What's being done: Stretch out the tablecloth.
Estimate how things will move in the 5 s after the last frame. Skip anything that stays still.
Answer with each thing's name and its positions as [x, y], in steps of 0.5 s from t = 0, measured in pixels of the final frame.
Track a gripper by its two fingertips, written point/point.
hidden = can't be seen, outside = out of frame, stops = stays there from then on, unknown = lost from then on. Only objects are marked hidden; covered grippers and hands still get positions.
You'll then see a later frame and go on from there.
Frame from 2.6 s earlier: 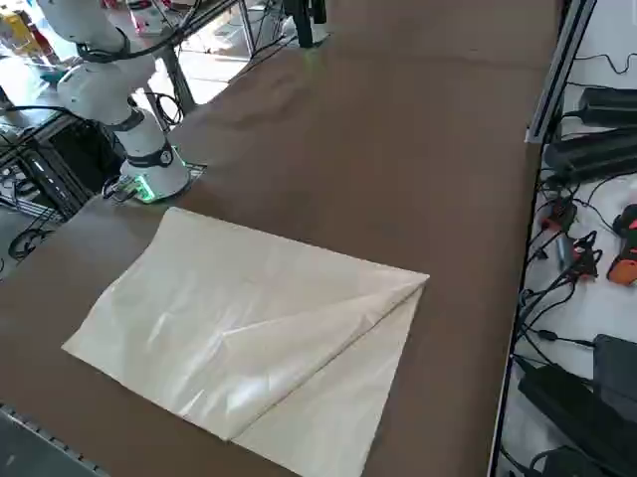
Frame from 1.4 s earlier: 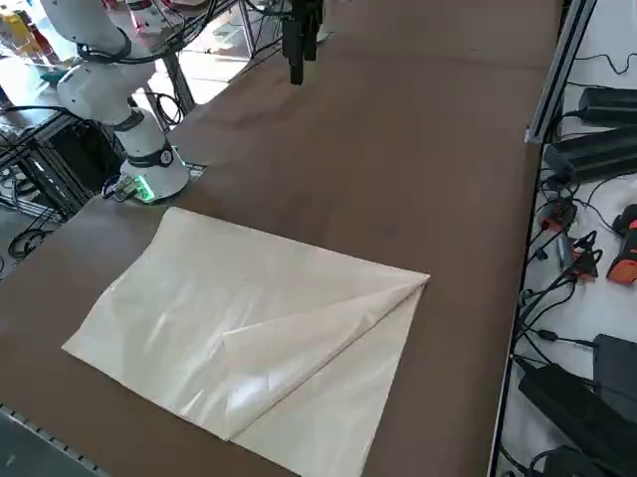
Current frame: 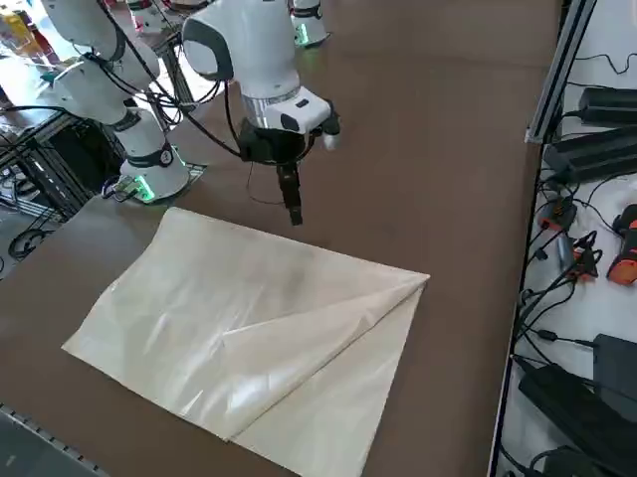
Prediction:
gripper: [297, 223]/[293, 196] [303, 263]/[293, 235] [289, 295]/[274, 267] [260, 320]/[247, 290] [262, 339]/[248, 310] [262, 341]/[248, 312] [262, 341]/[249, 313] [263, 342]/[250, 316] [261, 338]/[255, 325] [258, 333]/[258, 332] [260, 334]/[259, 333]

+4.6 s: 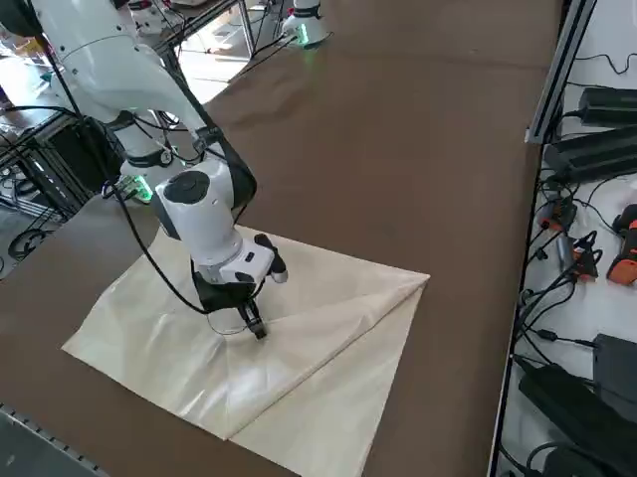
cream tablecloth: [261, 336] [261, 335] [262, 334] [262, 333] [262, 332] [264, 328] [265, 324] [267, 320] [269, 317] [271, 313] [272, 310]
gripper: [258, 333]/[258, 332] [261, 334]/[260, 333] [257, 316]/[257, 315] [278, 288]/[278, 287] [292, 263]/[292, 262] [311, 234]/[311, 233] [329, 208]/[329, 208] [347, 186]/[347, 185] [362, 170]/[362, 169] [366, 161]/[366, 160] [378, 149]/[378, 149]

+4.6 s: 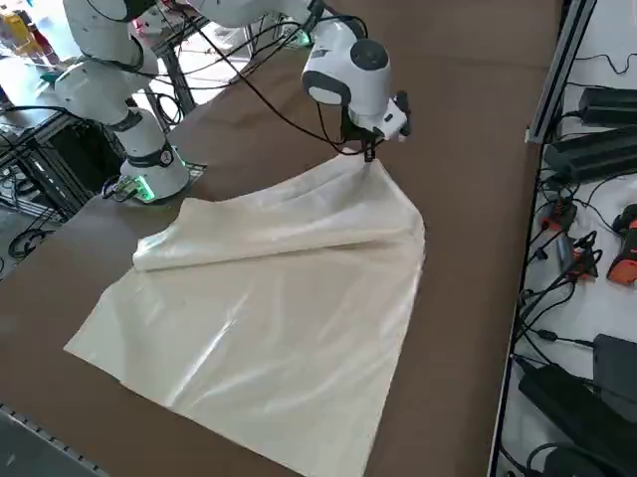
cream tablecloth: [272, 312] [272, 309] [273, 306] [274, 303] [275, 300] [275, 298] [276, 296] stops
gripper: [368, 158]/[368, 157] [383, 150]/[383, 149] [402, 162]/[402, 161] [414, 164]/[414, 164] [422, 165]/[422, 165] [429, 168]/[429, 167] [436, 165]/[436, 164] [439, 163]/[439, 162] [440, 160]/[441, 159] [445, 159]/[446, 159] [447, 159]/[448, 158]

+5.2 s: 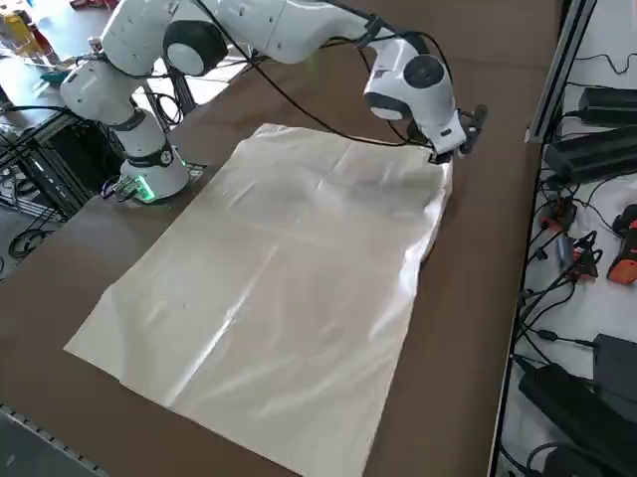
gripper: [449, 158]/[449, 157] [450, 157]/[451, 156] [453, 158]/[453, 157] [455, 155]/[455, 154] [455, 155]/[456, 154] [453, 163]/[462, 145] [452, 167]/[464, 138] [453, 162]/[465, 133] [449, 142]/[459, 112] [436, 102]/[443, 74] [408, 62]/[416, 37]

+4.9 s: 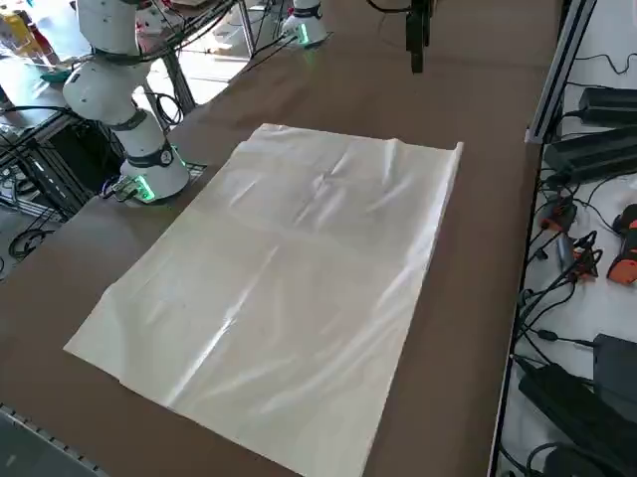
gripper: [417, 71]/[424, 45] [385, 60]/[394, 36] [362, 106]/[372, 82] [306, 153]/[318, 131] [277, 163]/[291, 142] [265, 166]/[277, 149] [258, 154]/[264, 147] [249, 158]/[253, 153] [251, 156]/[253, 154] [252, 159]/[255, 156] [258, 152]/[261, 149]

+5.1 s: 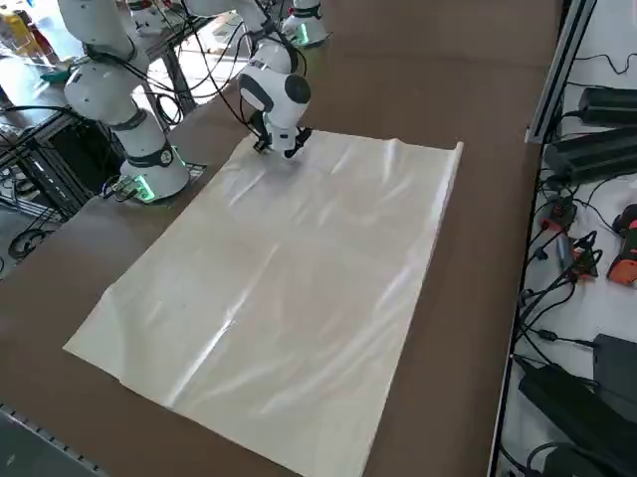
gripper: [260, 150]/[262, 147] [263, 146]/[265, 143] [270, 138]/[272, 135] [273, 134]/[276, 131] [280, 129]/[282, 126] [295, 115]/[298, 112] [310, 94]/[312, 91] [312, 101]/[314, 98] [305, 111]/[307, 108] [320, 109]/[322, 105] [343, 95]/[346, 88]

